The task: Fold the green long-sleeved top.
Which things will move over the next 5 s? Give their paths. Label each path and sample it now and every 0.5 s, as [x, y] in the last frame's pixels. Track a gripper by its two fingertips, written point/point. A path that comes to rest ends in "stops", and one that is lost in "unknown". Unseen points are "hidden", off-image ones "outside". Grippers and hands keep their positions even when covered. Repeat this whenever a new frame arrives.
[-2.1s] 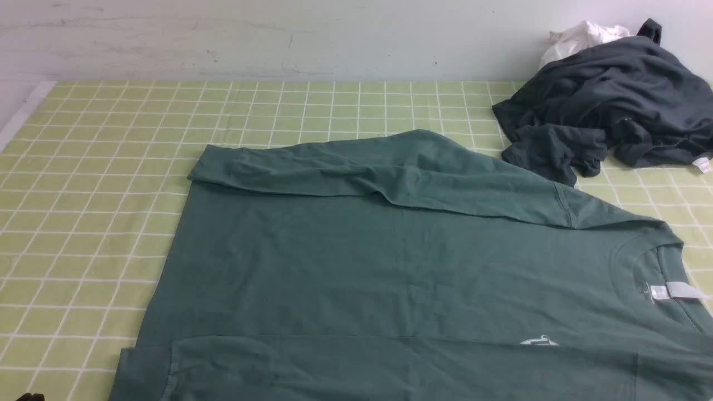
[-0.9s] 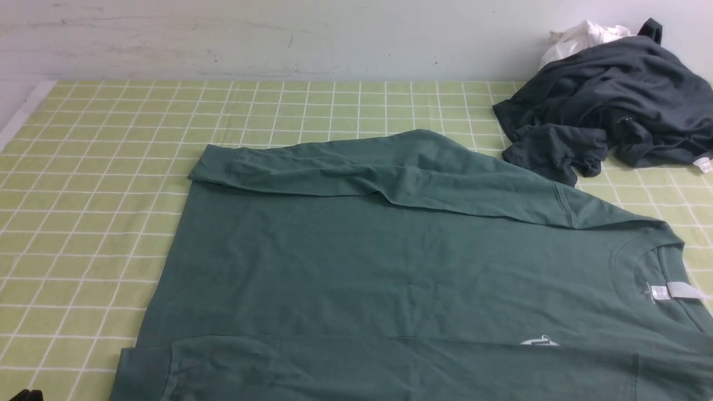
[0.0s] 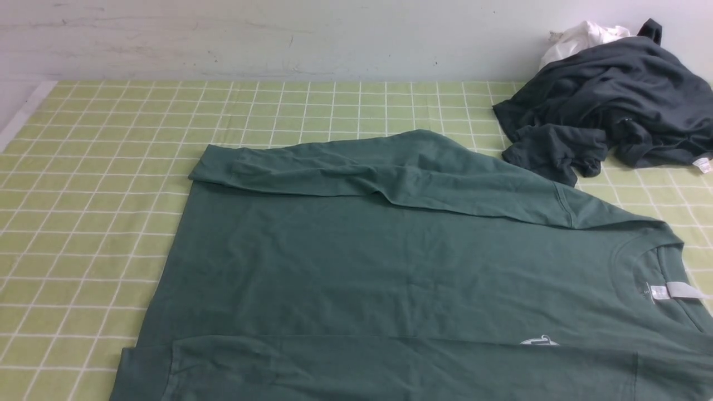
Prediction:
robot's left gripper: outside [122, 272]/[122, 272] [117, 352]/[150, 351] [133, 349]/[145, 348] [156, 281]/[156, 281] [120, 358]/[155, 357] [123, 358]/[160, 357] [112, 365]/[146, 363] [128, 360]/[130, 360] [153, 191]/[154, 191] [175, 165]/[198, 169]
robot's right gripper: outside [666, 276]/[666, 276] [591, 308]/[591, 308] [589, 298]/[589, 297] [591, 295]/[591, 295] [584, 295]/[585, 295] [583, 291]/[583, 291] stops

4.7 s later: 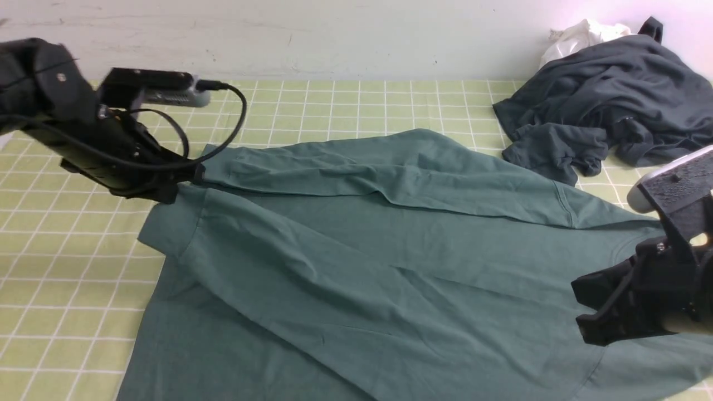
robot's left gripper: [170, 196]/[171, 196] [179, 144]/[209, 148] [201, 162]/[206, 163] [192, 140]/[193, 140] [135, 232]/[136, 232] [112, 307]/[143, 314] outside outside outside outside outside
robot's right gripper: [582, 289]/[583, 289] [582, 287]/[582, 287] [582, 286]/[582, 285] [582, 286]/[582, 286] [582, 299]/[582, 299] [577, 306]/[577, 306] [575, 309]/[576, 309] [574, 312]/[574, 311] [573, 313]/[573, 313] [573, 318]/[573, 318] [564, 308]/[564, 307]

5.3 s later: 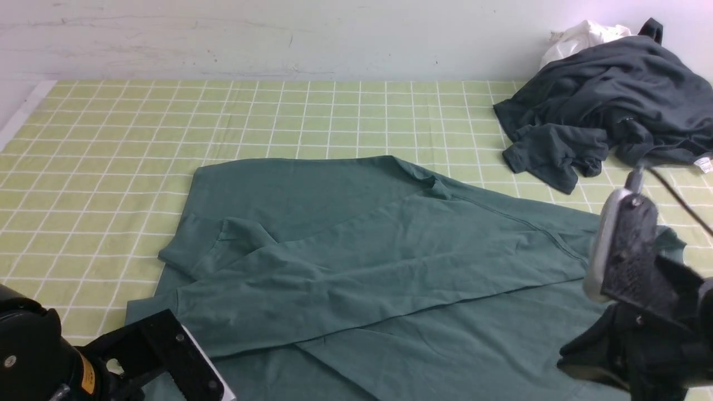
green long-sleeved top: [399, 293] [399, 293] [399, 293] [397, 290] [386, 282] [374, 274] [375, 272] [380, 261] [384, 239] [388, 222] [390, 224]
robot's left gripper: outside outside outside outside [131, 236]/[131, 236] [157, 319]/[165, 321] [167, 325]/[191, 331] [157, 240]/[159, 240] [138, 116]/[140, 116] [172, 137]/[189, 138] [129, 61]/[142, 63]
robot's right gripper: [567, 364]/[568, 357] outside/[618, 400] outside [620, 384]/[620, 383] [585, 234]/[586, 233] [560, 253]/[561, 252] [554, 249]/[554, 248] [563, 252]/[563, 251] [547, 190]/[547, 190] [528, 174]/[535, 168] [450, 182]/[451, 181]

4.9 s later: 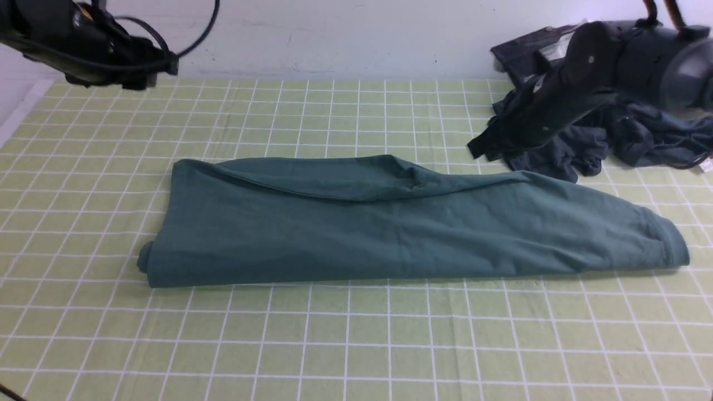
green long-sleeved top: [390, 225] [390, 222] [388, 222] [388, 222] [431, 213] [481, 205] [442, 217] [410, 226] stops
robot's left gripper: [130, 74]/[158, 77] [89, 160]/[89, 160] [49, 290]/[49, 290] [60, 271]/[60, 271] [60, 271]/[60, 271] [61, 266]/[61, 266] [61, 266]/[61, 266] [61, 266]/[61, 266] [54, 263]/[54, 263] [47, 258]/[47, 258] [52, 251]/[52, 251]
robot's right gripper: [491, 155]/[500, 151] [420, 153]/[421, 153] [545, 77]/[562, 74] [653, 242]/[699, 248] [672, 238]/[677, 238] [641, 42]/[647, 43] [343, 149]/[351, 150] [316, 174]/[329, 175] [317, 197]/[317, 197] [514, 161]/[515, 161] [554, 249]/[555, 249]

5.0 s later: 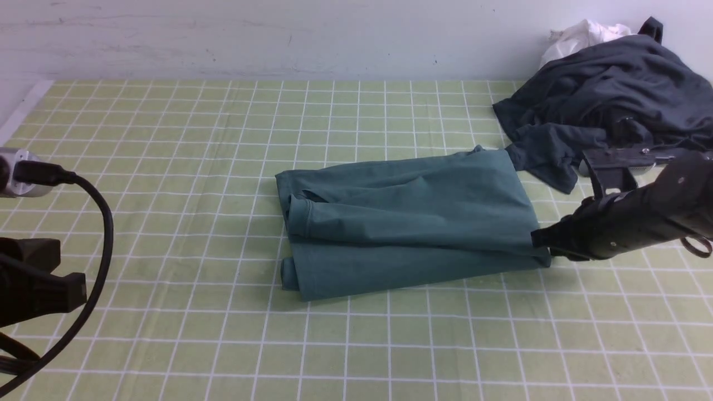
robot's left gripper: [52, 251]/[52, 251] [53, 260]/[53, 260] [71, 259]/[71, 259] [83, 270]/[83, 270] [81, 267]/[81, 267] [81, 267]/[81, 267] [81, 268]/[81, 268] [81, 268]/[81, 268] [30, 324]/[30, 324] outside outside
robot's right gripper: [554, 249]/[555, 249] [538, 267]/[538, 267] [650, 158]/[651, 158] outside outside outside outside stops

